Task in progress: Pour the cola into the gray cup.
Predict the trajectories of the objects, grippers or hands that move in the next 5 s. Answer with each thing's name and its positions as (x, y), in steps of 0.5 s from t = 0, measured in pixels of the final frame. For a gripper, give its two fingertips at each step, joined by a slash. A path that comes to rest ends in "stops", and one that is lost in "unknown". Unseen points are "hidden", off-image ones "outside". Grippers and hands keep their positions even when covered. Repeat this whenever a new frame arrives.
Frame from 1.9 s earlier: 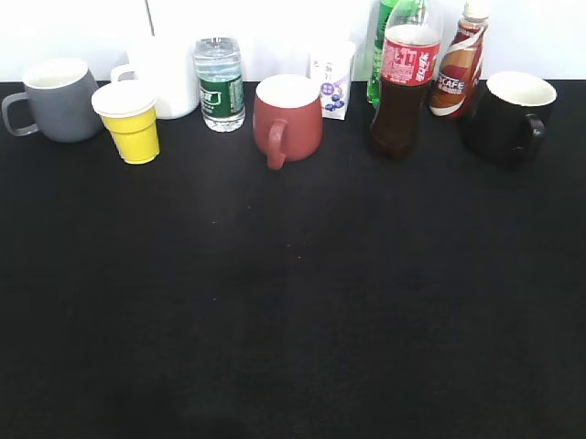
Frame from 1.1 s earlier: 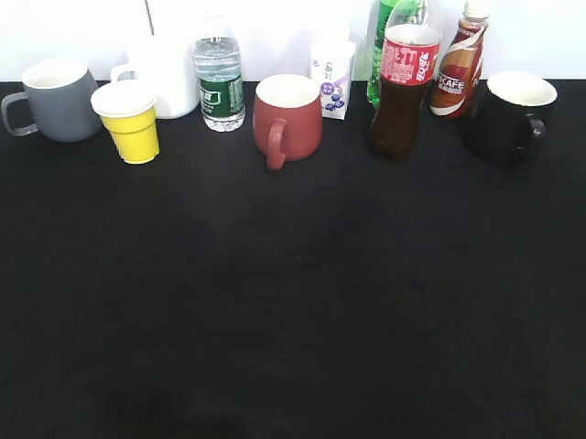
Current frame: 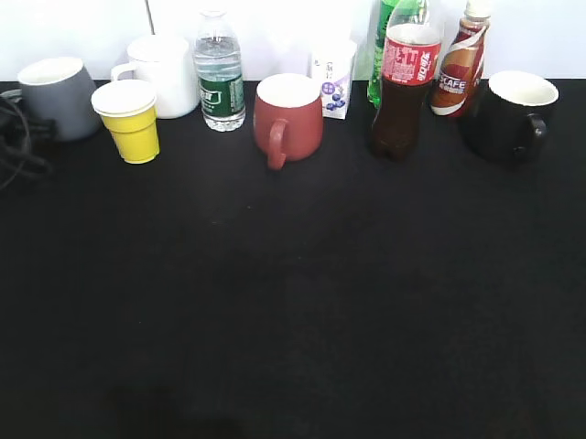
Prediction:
gray mug: (55, 100) (93, 128) (125, 151) (125, 151) (126, 152) (152, 177) (165, 203) (168, 210) (170, 212) (170, 210) (159, 203)
cola bottle with red label: (406, 73) (406, 73) (406, 73) (406, 73) (409, 72) (353, 68) (310, 95) (301, 100) (300, 94) (300, 94) (315, 89)
robot's left gripper: (12, 106)/(17, 106) outside (70, 123)/(76, 125) (70, 123)/(76, 125) (71, 123)/(77, 125) (110, 147)/(116, 150) (115, 160)/(120, 163) (124, 172)/(129, 175) (124, 166)/(129, 169) stops
robot's right gripper: outside (568, 14)/outside (430, 129)/(476, 126) (372, 100)/(422, 101) (372, 94)/(404, 92) (330, 61)/(359, 38) (320, 110)/(330, 73) (325, 98)/(328, 62) (328, 78)/(332, 40) stops

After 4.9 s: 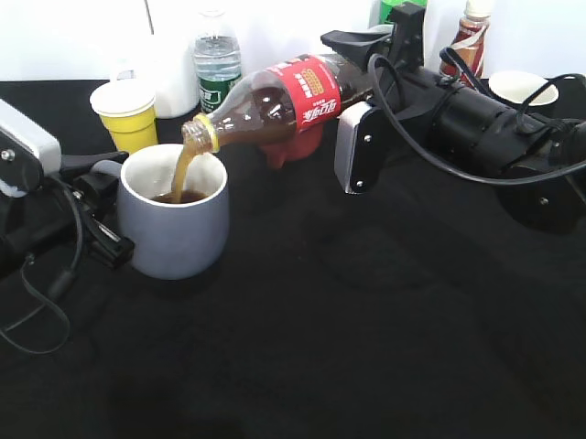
gray mug: (170, 211) (125, 175) (79, 138) (23, 121) (42, 113) (48, 112) stops
cola bottle with red label: (300, 93) (363, 74) (427, 55) (440, 55) (442, 53) (412, 58) (393, 72) stops
robot's left gripper: (124, 164)/(129, 167) (124, 164)/(129, 167) (40, 123)/(47, 124) outside outside/(2, 115) outside outside (14, 190)/(49, 200) outside stops
robot's right gripper: (329, 75)/(332, 38) (313, 86)/(324, 47) (368, 80)/(397, 74) (389, 94)/(419, 87) (390, 93)/(420, 87) (384, 79)/(413, 75) (353, 98)/(398, 91) (441, 194)/(495, 178) outside stops

